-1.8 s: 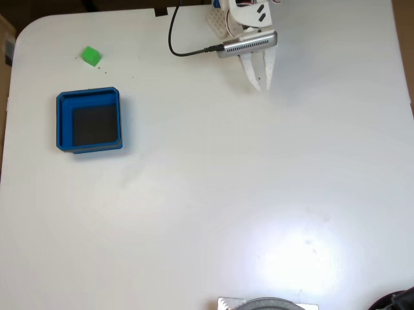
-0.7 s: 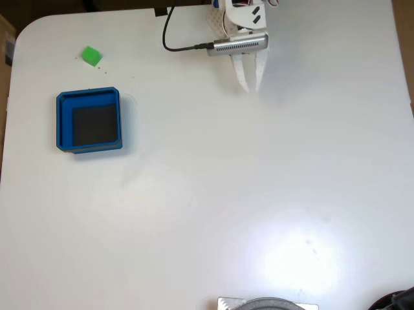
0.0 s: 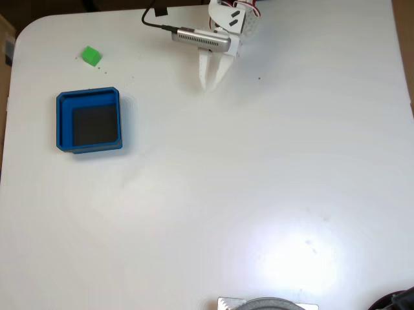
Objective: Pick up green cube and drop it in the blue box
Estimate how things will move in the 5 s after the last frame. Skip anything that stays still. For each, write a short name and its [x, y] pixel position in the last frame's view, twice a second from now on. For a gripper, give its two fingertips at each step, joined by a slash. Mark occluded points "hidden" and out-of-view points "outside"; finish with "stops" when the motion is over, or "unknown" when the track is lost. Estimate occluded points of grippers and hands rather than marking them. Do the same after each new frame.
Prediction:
gripper: [209, 90]/[208, 90] [183, 81]/[181, 80] [164, 68]/[162, 67] [151, 55]/[150, 54] [144, 45]/[143, 43] [139, 36]/[138, 34] [140, 37]/[140, 35] [136, 34]/[135, 32] [117, 30]/[116, 28] [99, 29]/[98, 28] [80, 39]/[79, 38]

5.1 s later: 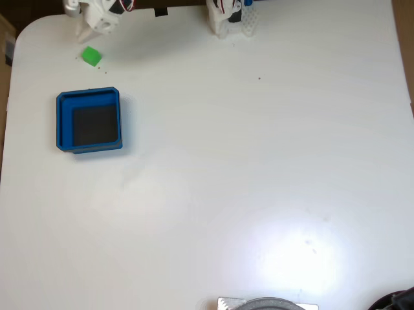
gripper: [76, 42]/[76, 40] [59, 56]/[59, 54] [75, 58]/[74, 56] [80, 54]/[79, 52] [80, 51]/[80, 49] [80, 50]/[80, 48] [73, 35]/[73, 33] [85, 44]/[85, 43] stops

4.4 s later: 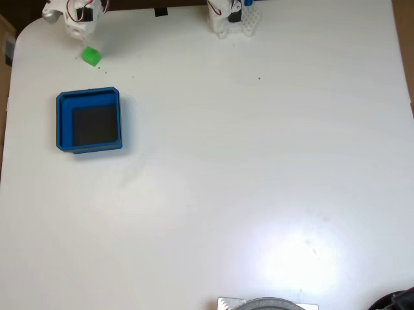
green cube: [91, 56] [91, 56] [91, 56] [91, 56] [91, 57] [90, 57] [89, 56] [92, 56] [93, 56] [92, 57] [83, 49]
gripper: [86, 45]/[86, 44] [86, 46]/[87, 42] [88, 46]/[89, 35] [88, 49]/[90, 37] [94, 54]/[99, 44] [80, 58]/[86, 48] [81, 58]/[86, 48] [86, 62]/[91, 51] [88, 64]/[94, 54] [88, 64]/[92, 56] [85, 63]/[88, 57]

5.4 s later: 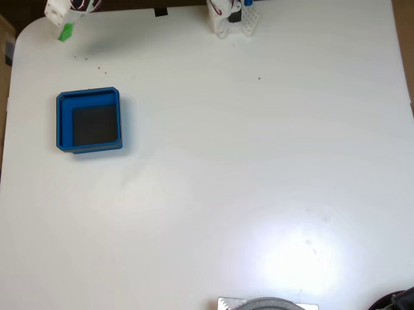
green cube: [65, 32] [69, 47] [73, 63] [77, 78] [82, 91] [86, 104] [90, 115] [88, 117] [86, 119] [89, 125] [92, 133]
gripper: [56, 37]/[59, 32] [54, 45]/[56, 40] [76, 79]/[72, 73] [84, 87]/[78, 81] [98, 106]/[93, 101] [94, 121]/[88, 116] [96, 123]/[91, 118] [93, 128]/[88, 123] [92, 127]/[87, 122] [92, 127]/[85, 121] [92, 128]/[82, 118]

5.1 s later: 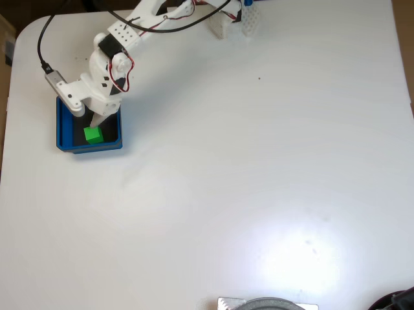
gripper: [92, 128]/[80, 117] [92, 127]/[79, 115] [82, 117]/[68, 104] [91, 93]/[80, 82] [118, 67]/[110, 59] [147, 52]/[145, 50] [161, 54]/[160, 53] [162, 67]/[161, 66] [214, 92]/[212, 92] [255, 92]/[253, 93] [263, 91]/[261, 91]

